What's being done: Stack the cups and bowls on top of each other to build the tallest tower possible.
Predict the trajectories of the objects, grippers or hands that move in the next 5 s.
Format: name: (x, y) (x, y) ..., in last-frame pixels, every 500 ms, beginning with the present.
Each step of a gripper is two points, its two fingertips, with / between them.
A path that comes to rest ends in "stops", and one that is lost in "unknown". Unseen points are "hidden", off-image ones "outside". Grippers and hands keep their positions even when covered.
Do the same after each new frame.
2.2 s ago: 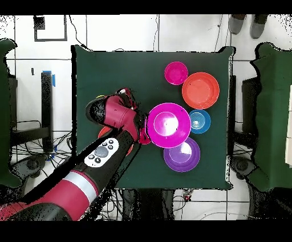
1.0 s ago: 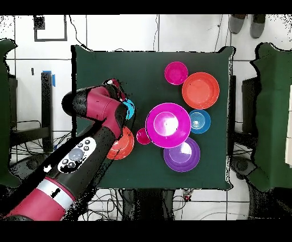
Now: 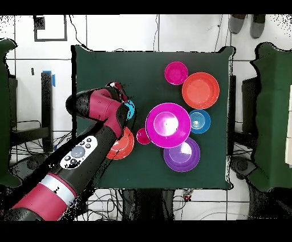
gripper: (127, 86)/(131, 94) (128, 86)/(132, 94) (127, 86)/(131, 94) (126, 87)/(130, 95) (123, 88)/(127, 95) (121, 90)/(125, 98) (119, 90)/(123, 98) (119, 90)/(122, 98) (119, 92)/(123, 99) stops

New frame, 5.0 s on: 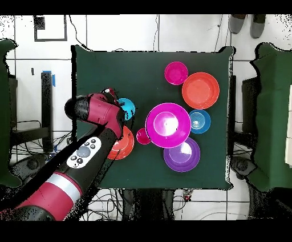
light blue cup: (124, 109) (124, 109) (125, 111) (125, 111) (125, 111) (127, 112) (129, 112) (130, 111) (130, 111) (127, 111) (122, 113)
gripper: (120, 93)/(124, 101) (121, 95)/(124, 102) (124, 99)/(127, 106) (124, 99)/(127, 106) (124, 99)/(127, 106) (124, 99)/(127, 106) (125, 101)/(125, 102) (125, 101)/(125, 102) (125, 101)/(125, 102) (124, 101)/(124, 101) (120, 101)/(120, 101)

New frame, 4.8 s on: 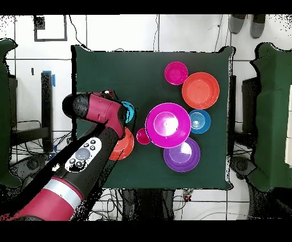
light blue cup: (122, 113) (120, 113) (118, 117) (111, 122) (107, 123) hidden hidden hidden (155, 131) (170, 134) (180, 138)
gripper: (122, 101)/(122, 101) (120, 101)/(120, 101) (118, 104)/(118, 104) (113, 111)/(113, 111) (108, 109)/(108, 109) (122, 106)/(122, 106) (136, 108)/(136, 108) (142, 110)/(142, 110) (152, 114)/(152, 114) (166, 120)/(166, 120) (175, 123)/(175, 123)

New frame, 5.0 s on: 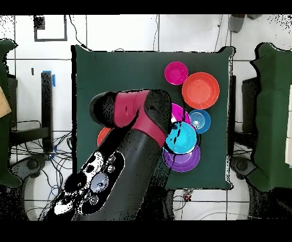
light blue cup: (181, 138) (183, 135) (184, 132) (181, 128) (179, 123) (176, 120) (174, 121) (172, 122) (169, 123) (169, 124) (171, 126)
gripper: (176, 124)/(176, 124) (178, 122)/(178, 122) (179, 119)/(179, 119) (176, 116)/(176, 116) (174, 112)/(174, 112) (171, 110)/(171, 110) (168, 111)/(168, 111) (166, 112)/(166, 112) (164, 113)/(164, 113) (163, 115)/(163, 115) (165, 116)/(165, 116)

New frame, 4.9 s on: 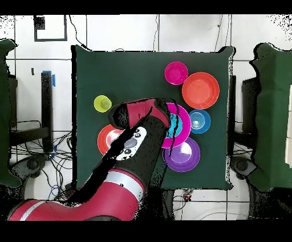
gripper: (164, 116)/(164, 116) (167, 116)/(167, 116) (168, 116)/(168, 116) (165, 113)/(171, 119) (165, 113)/(171, 119) (165, 112)/(171, 118) (165, 107)/(172, 114) (167, 100)/(173, 107) (163, 90)/(169, 97) (157, 79)/(163, 86) (152, 71)/(159, 78)

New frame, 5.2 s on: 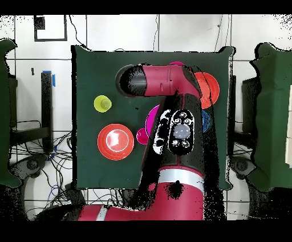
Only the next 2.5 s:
gripper: (153, 71)/(161, 78) (155, 81)/(165, 83) (152, 85)/(162, 85) (151, 82)/(161, 82) (155, 78)/(165, 78) (160, 76)/(170, 76)

